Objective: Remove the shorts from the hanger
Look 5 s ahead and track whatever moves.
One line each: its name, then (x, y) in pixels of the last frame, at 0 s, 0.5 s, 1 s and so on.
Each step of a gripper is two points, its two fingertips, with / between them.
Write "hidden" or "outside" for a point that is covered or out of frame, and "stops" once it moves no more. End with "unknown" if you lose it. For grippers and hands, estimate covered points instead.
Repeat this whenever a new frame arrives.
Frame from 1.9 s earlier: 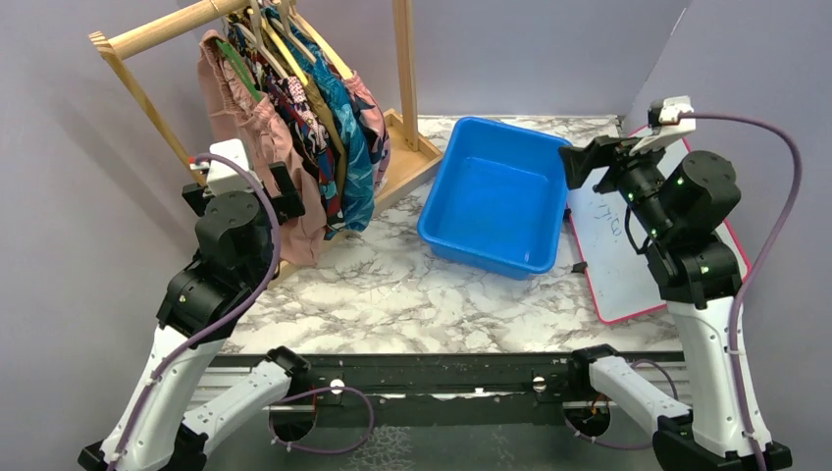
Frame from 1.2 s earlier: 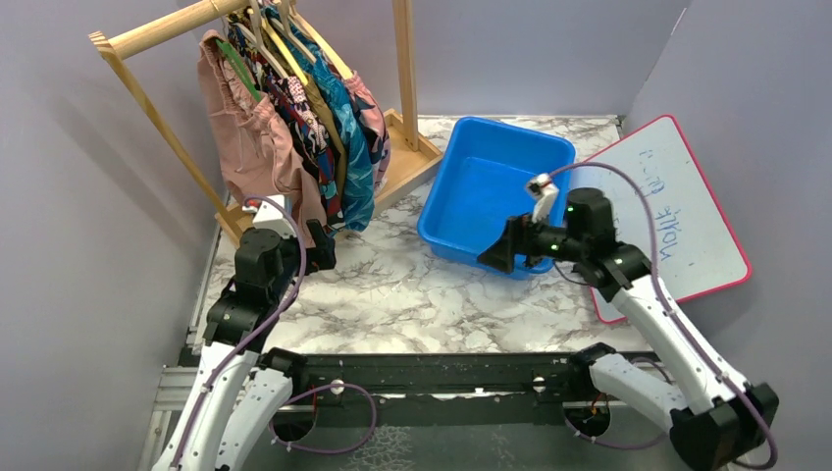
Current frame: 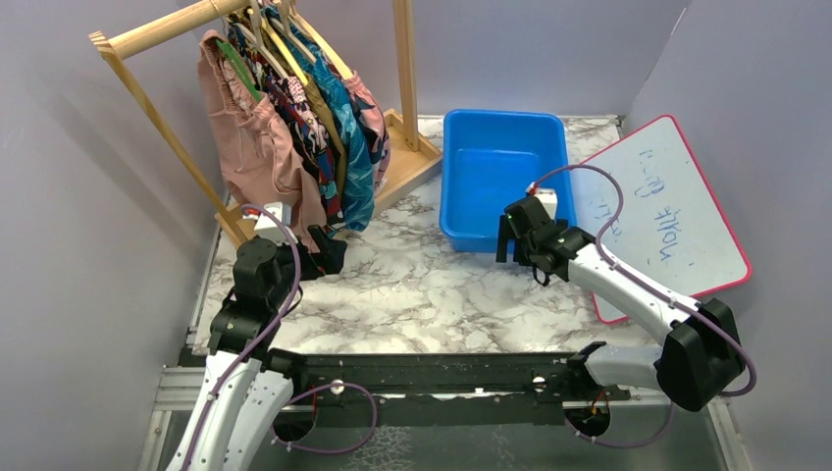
robot's left gripper: (309, 246)/(345, 242) (311, 246)/(346, 242) (311, 246)/(346, 242) (312, 246)/(347, 242) (312, 246)/(347, 242) (309, 246)/(344, 240) (295, 226)/(329, 216) (251, 163)/(290, 151) (269, 139)/(291, 132) (265, 133)/(267, 133) (257, 136)/(259, 135)
robot's right gripper: (507, 251)/(546, 255) (505, 245)/(543, 251) (492, 197)/(530, 199) (521, 210)/(557, 215) (539, 213)/(575, 219) (516, 192)/(548, 194) (498, 243)/(512, 232) (499, 257)/(512, 249) (499, 261)/(514, 255) stops

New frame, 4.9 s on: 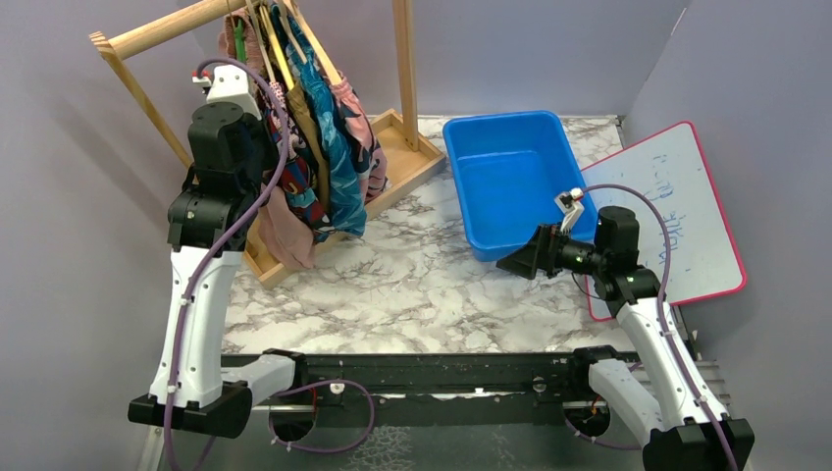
pink shorts: (265, 151) (263, 157) (260, 160) (257, 161) (261, 194) (267, 236) (305, 263) (354, 285) (359, 283) (346, 274) (336, 266)
green hanger: (243, 57) (236, 66) (232, 65) (228, 58) (246, 122) (268, 203) (312, 240) (364, 261) (369, 241) (341, 209) (314, 180)
comic-print shorts: (289, 134) (289, 135) (289, 136) (289, 136) (288, 136) (286, 134) (302, 135) (323, 137) (318, 133) stops
robot's left gripper: (259, 133)/(260, 133) (249, 136)/(263, 135) (256, 140)/(257, 139) (238, 126)/(239, 126) (225, 165)/(226, 165) (273, 261)/(274, 260) (306, 316)/(307, 316) (328, 338)/(329, 339) (331, 305)/(332, 305) (332, 292)/(333, 292) (268, 225)/(268, 225)

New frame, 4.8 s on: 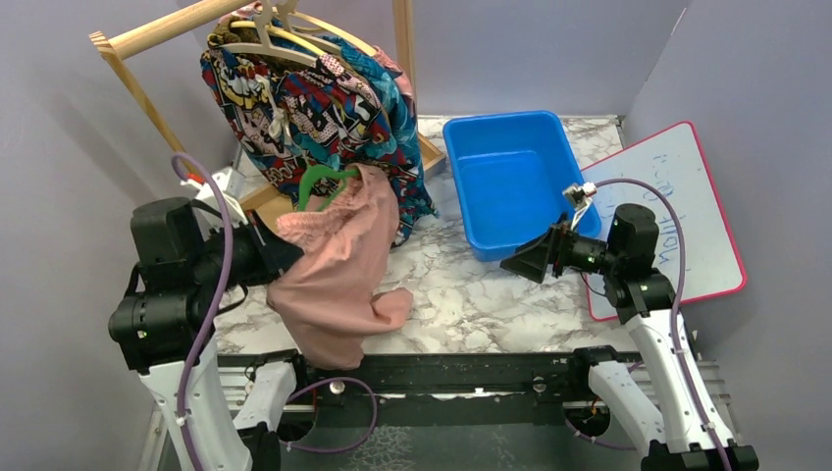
pink shorts: (338, 269) (332, 261) (328, 253) (345, 267) (369, 287) (375, 295) (378, 295) (385, 296) (386, 294) (379, 294) (385, 298)
green hanger: (324, 189) (299, 166) (280, 147) (323, 194) (380, 256) (400, 255) (416, 236) (430, 236) (424, 224) (406, 224) (420, 243)
robot's left gripper: (300, 248)/(301, 248) (269, 227)/(269, 227) (290, 218)/(290, 217) (300, 244)/(301, 243) (346, 303)/(346, 303) (336, 309)/(336, 309) (366, 266)/(366, 267) (389, 270)/(389, 270) (369, 261)/(370, 262) (351, 253)/(352, 253) (367, 279)/(368, 279)
robot's right gripper: (503, 261)/(515, 250) (506, 271)/(517, 257) (505, 273)/(518, 261) (503, 269)/(516, 260) (503, 266)/(518, 258) (500, 258)/(515, 254) (499, 245)/(512, 240) (506, 237)/(515, 223) (503, 224)/(520, 221) (510, 248)/(536, 258) (485, 229)/(507, 244)

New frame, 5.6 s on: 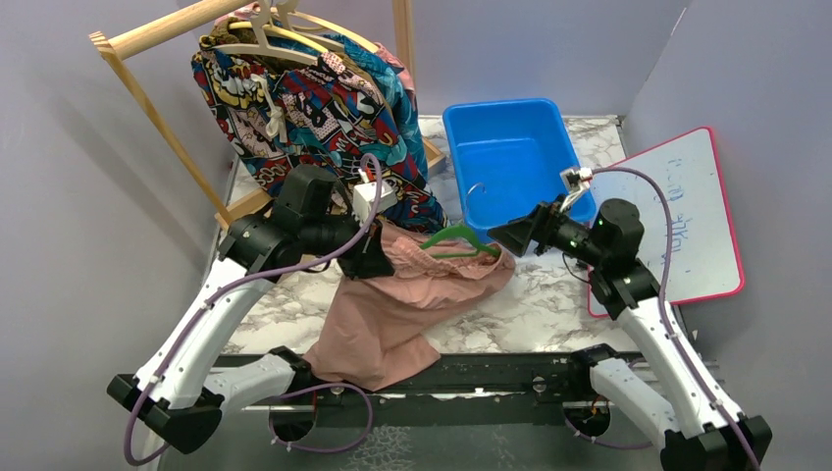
pink shorts: (398, 301) (419, 299) (431, 294) (437, 286) (448, 276) (460, 268) (462, 277) (462, 289) (460, 293) stops
green hanger: (451, 242) (481, 235) (496, 230) (505, 215) (512, 200) (517, 190) (506, 207) (484, 222) (481, 235) (481, 252) (473, 257)
robot's left gripper: (394, 270)/(394, 270) (419, 261)/(419, 262) (430, 258)/(431, 259) (427, 224)/(443, 240) (435, 179)/(455, 200) (442, 184)/(460, 201) (452, 209)/(453, 209) (399, 239)/(400, 240) (387, 242)/(415, 258) (392, 243)/(423, 267) (425, 278)/(426, 278)
robot's right gripper: (489, 230)/(507, 223) (487, 221)/(497, 212) (491, 208)/(492, 207) (504, 185)/(504, 185) (513, 163)/(513, 163) (515, 162)/(516, 161) (513, 180)/(513, 180) (526, 196)/(527, 196) (515, 196)/(515, 196) (498, 212)/(498, 212) (492, 218)/(494, 216)

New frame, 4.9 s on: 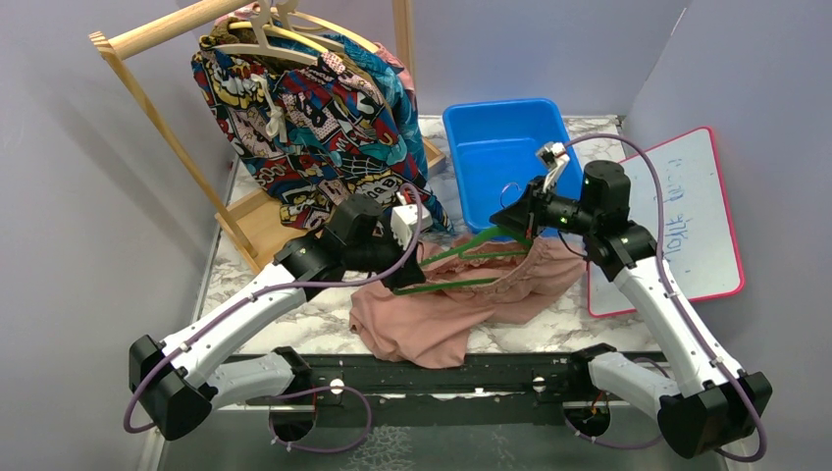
pink shorts: (456, 297) (454, 295) (450, 295) (453, 293) (452, 294) (450, 296) (448, 297) (446, 298) (460, 288) (513, 206) (533, 131)
green hanger: (473, 258) (469, 255) (466, 258) (443, 234) (416, 209) (403, 198) (400, 195) (397, 193) (397, 198) (402, 206) (410, 210)
blue plastic bin: (516, 169) (516, 169) (516, 169) (516, 169) (516, 169) (516, 166) (516, 159) (516, 152) stops
robot's left gripper: (424, 276)/(425, 276) (421, 281)/(422, 281) (421, 283)/(421, 283) (393, 280)/(393, 280) (354, 260)/(354, 260) (353, 261)/(353, 261) (349, 261)/(350, 261) (349, 261)/(349, 261) (350, 262)/(351, 262) (357, 268)/(357, 268) (363, 269)/(363, 269)
robot's right gripper: (492, 217)/(493, 217) (507, 219)/(532, 216) (513, 255)/(532, 260) (553, 252)/(553, 252) (516, 263)/(531, 269) (486, 258)/(516, 276) (471, 265)/(502, 283) (495, 280)/(499, 281) (499, 251)/(500, 252) (531, 186)/(532, 186) (576, 29)/(578, 30)

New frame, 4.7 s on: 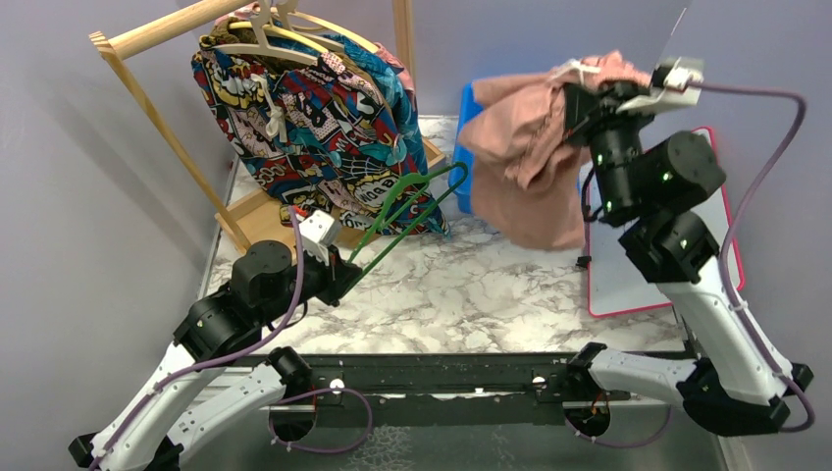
pink shorts: (542, 146) (525, 117) (520, 134) (515, 151) stops
green hanger: (407, 210) (412, 210) (416, 211) (419, 213) (419, 212) (416, 208) (395, 223) (357, 254) (327, 255) (293, 224) (259, 197)
robot's left gripper: (361, 268)/(361, 269) (365, 269)/(365, 270) (366, 271)/(366, 271) (373, 268)/(374, 269) (373, 268)/(373, 268) (371, 268)/(372, 269) (354, 285)/(355, 285) (315, 314)/(315, 314) (306, 317)/(306, 317) (293, 284)/(294, 283) (262, 251)/(263, 251)
robot's right gripper: (571, 81)/(573, 81) (526, 40)/(528, 40) (544, 52)/(545, 53) (515, 136)/(516, 136) (489, 137)/(513, 140) (502, 168)/(530, 172) (510, 215)/(532, 218) (507, 239)/(526, 248) (505, 244)/(524, 253) stops

